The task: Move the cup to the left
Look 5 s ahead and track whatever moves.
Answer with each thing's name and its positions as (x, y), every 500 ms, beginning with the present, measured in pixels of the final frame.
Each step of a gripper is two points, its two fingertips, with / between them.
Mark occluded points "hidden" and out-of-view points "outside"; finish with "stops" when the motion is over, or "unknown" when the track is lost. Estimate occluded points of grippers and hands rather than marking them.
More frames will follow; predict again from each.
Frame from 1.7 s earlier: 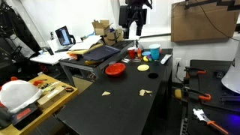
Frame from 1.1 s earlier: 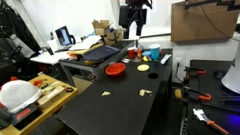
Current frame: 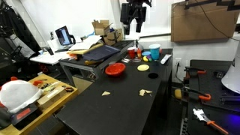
gripper: (137, 32)/(127, 34) (141, 27)/(132, 29) (148, 23)/(141, 25) (152, 24)/(148, 28) (155, 30)/(152, 35) (153, 31)/(151, 36) (153, 37)/(152, 41) (154, 43)/(153, 47) (152, 47)/(151, 51) (154, 51)/(153, 53) (153, 50)/(153, 50)

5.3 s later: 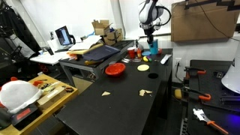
blue plastic cup: (153, 47) (150, 43) (142, 44) (134, 49) (130, 56) (128, 64) (125, 75) (122, 86) (119, 97) (120, 106) (121, 115)
gripper: (152, 47)/(152, 47) (148, 43)/(148, 43) (140, 44)/(140, 44) (132, 49)/(132, 49) (128, 56)/(128, 56) (125, 66)/(125, 66) (119, 79)/(119, 79) (116, 91)/(116, 92) (115, 98)/(115, 98) (115, 108)/(115, 108) (118, 121)/(118, 122)

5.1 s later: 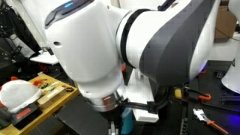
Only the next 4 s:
gripper: (119, 123)/(119, 124) (118, 114)/(119, 128) (117, 102)/(117, 126) (122, 80)/(118, 98) (121, 42)/(112, 48) (130, 28)/(122, 33) (139, 17)/(131, 22) (146, 8)/(141, 11) (146, 5)/(143, 7)

